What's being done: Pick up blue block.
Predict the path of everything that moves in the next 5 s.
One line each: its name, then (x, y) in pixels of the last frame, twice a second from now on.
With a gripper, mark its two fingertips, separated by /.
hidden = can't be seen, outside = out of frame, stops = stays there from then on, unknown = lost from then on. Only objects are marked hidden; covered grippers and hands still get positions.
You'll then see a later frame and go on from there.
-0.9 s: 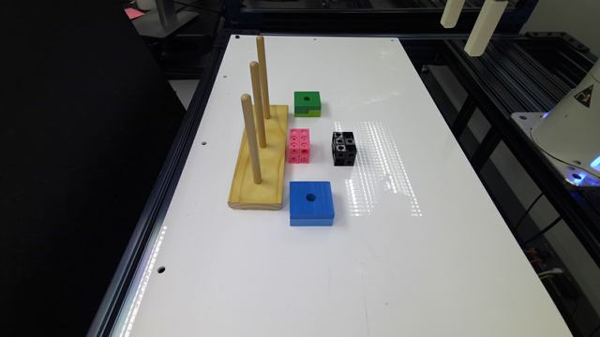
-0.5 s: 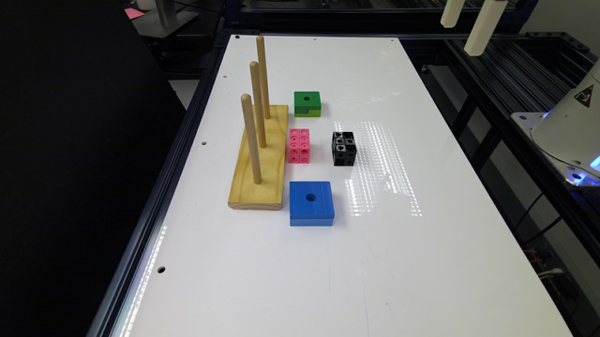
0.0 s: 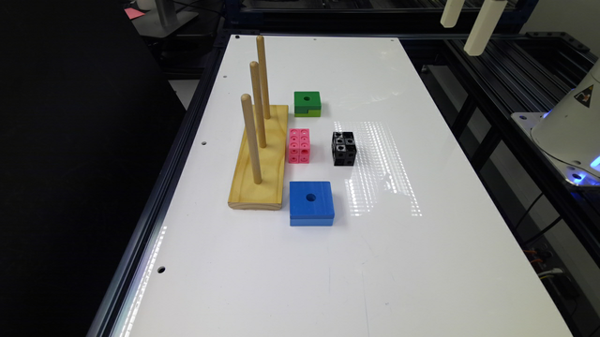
white robot gripper: (473, 53)/(447, 25) (472, 54)/(446, 26) (473, 61)/(447, 31) (458, 72)/(433, 39) (442, 83)/(418, 47) (423, 90)/(402, 53) (404, 95)/(386, 58) (385, 101)/(370, 63) (375, 120)/(363, 80) (365, 139)/(355, 98) (355, 158)/(347, 116)

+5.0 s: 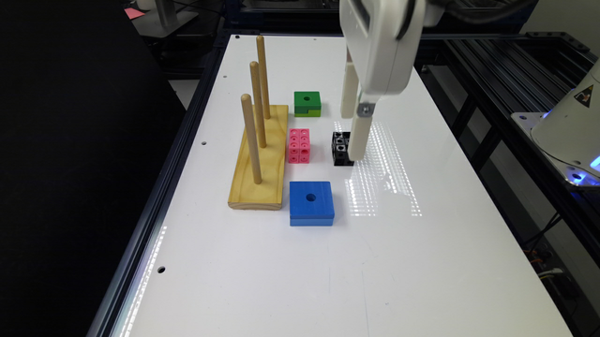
white robot gripper: (355, 158)/(347, 116) (349, 166)/(341, 124) (342, 174)/(335, 133) (336, 183)/(329, 141) (324, 198)/(320, 155) (316, 206)/(314, 163) (313, 211)/(311, 169) (311, 219)/(310, 177) (309, 226)/(309, 185) (306, 228)/(307, 189) (306, 227)/(307, 190)

